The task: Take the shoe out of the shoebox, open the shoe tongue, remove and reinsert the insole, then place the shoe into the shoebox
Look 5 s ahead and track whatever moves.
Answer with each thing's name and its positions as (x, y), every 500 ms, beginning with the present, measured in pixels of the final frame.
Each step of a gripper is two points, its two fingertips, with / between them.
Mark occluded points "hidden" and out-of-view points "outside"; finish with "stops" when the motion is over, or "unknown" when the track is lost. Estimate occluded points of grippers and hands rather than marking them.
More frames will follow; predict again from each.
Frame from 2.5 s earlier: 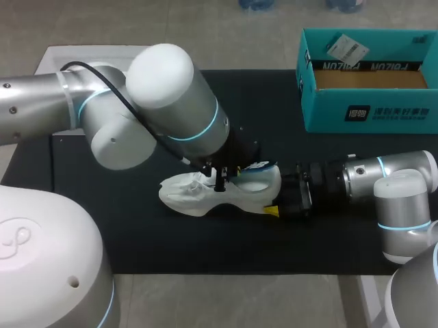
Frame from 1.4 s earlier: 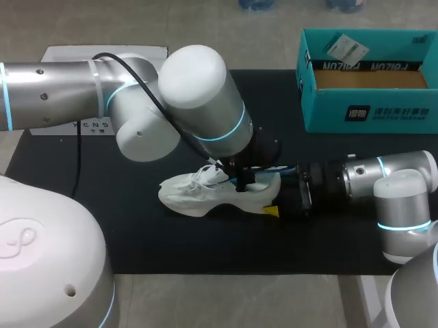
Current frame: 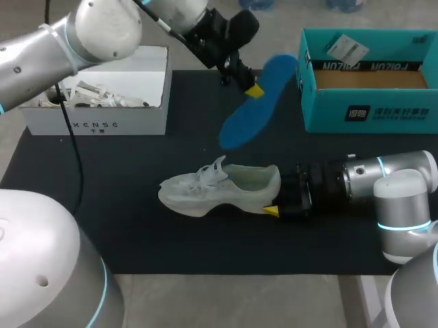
blue and black insole: (258, 104) (252, 92) (245, 66) (239, 37) (235, 25) (233, 22) stops
robot's left gripper: (259, 92)/(259, 92) (253, 78)/(253, 78) (249, 41)/(249, 41) (234, 11)/(234, 11) outside stops
robot's right gripper: (263, 210)/(261, 183) (263, 210)/(261, 183) (263, 210)/(261, 183) (263, 210)/(261, 183) (263, 210)/(261, 183) (263, 210)/(261, 183) (264, 211)/(262, 181) (286, 205)/(282, 178) (302, 179)/(297, 155) (295, 163)/(291, 141) (299, 167)/(296, 144)

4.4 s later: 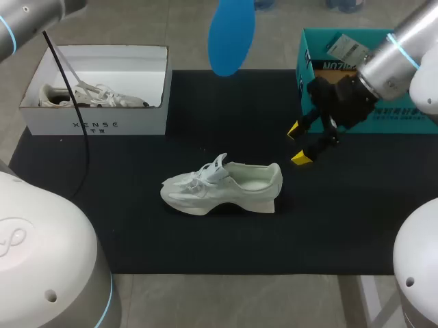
blue and black insole: (233, 21) (233, 21) (233, 21) (232, 21) (227, 21) (223, 20) stops
robot's right gripper: (296, 163)/(292, 140) (298, 165)/(294, 143) (301, 170)/(299, 145) (303, 170)/(300, 146) (302, 171)/(300, 146) (284, 163)/(285, 139) (258, 170)/(260, 146) (260, 179)/(263, 155) (261, 182)/(263, 158) (259, 187)/(260, 167) (258, 182)/(258, 178)

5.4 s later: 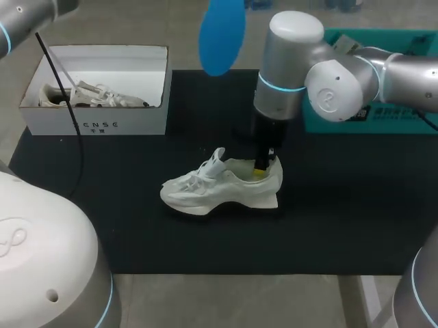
white sneaker: (224, 184) (229, 173) (234, 161) (239, 146) (250, 152) (266, 151) (271, 148) (272, 146) (257, 161) (250, 179) (246, 185)
robot's right gripper: (259, 175)/(259, 173) (271, 149)/(272, 147) (275, 141)/(275, 139) (278, 138)/(278, 136) (286, 153)/(287, 151) (303, 167)/(305, 166) (298, 166)/(301, 166) (288, 172)/(291, 172) (272, 185)/(275, 186) (264, 202)/(267, 202) (249, 193)/(266, 197)

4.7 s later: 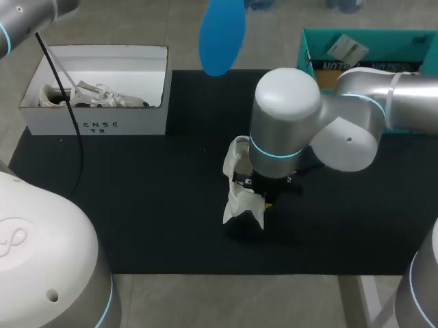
robot's right gripper: (260, 205)/(263, 206) (243, 179)/(271, 187) (254, 164)/(289, 179) (259, 145)/(290, 167) (270, 143)/(293, 173) (279, 142)/(285, 175) (281, 135)/(275, 168) (274, 120)/(270, 154) (263, 100)/(261, 136) (255, 91)/(258, 127) (252, 89)/(256, 125)

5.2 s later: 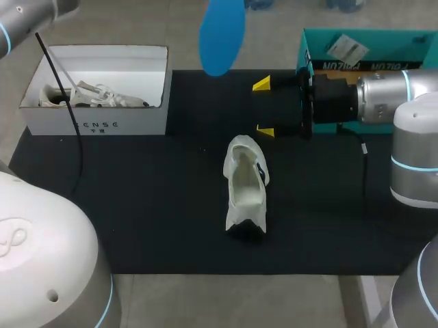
blue and black insole: (223, 20) (223, 20) (209, 23) (187, 30) (187, 46) (186, 62) (187, 73) (187, 108) (212, 132) (215, 122) (202, 116)
robot's left gripper: outside outside outside (175, 15)/(175, 15) (177, 62)/(177, 62) (177, 64)/(177, 64) (181, 67)/(181, 67) (172, 105)/(172, 105) (206, 130)/(206, 130) (217, 124)/(217, 124) (193, 114)/(193, 114)

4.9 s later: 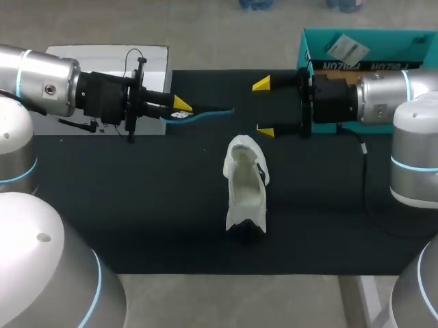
blue and black insole: (198, 114) (233, 130) (252, 124) (249, 125) (248, 133) (238, 139) (230, 141) stops
robot's left gripper: (191, 111)/(191, 112) (227, 127)/(227, 128) (246, 125)/(246, 126) (240, 127)/(240, 128) (228, 105)/(222, 136) (238, 63)/(215, 102) (253, 54)/(219, 83) (255, 54)/(218, 78) (241, 53)/(202, 61) (234, 50)/(193, 55) (217, 56)/(180, 71)
robot's right gripper: (252, 89)/(256, 125) (252, 89)/(256, 125) (253, 95)/(255, 119) (254, 107)/(254, 109) (255, 108)/(255, 110) (239, 118)/(239, 120) (234, 121)/(235, 123) stops

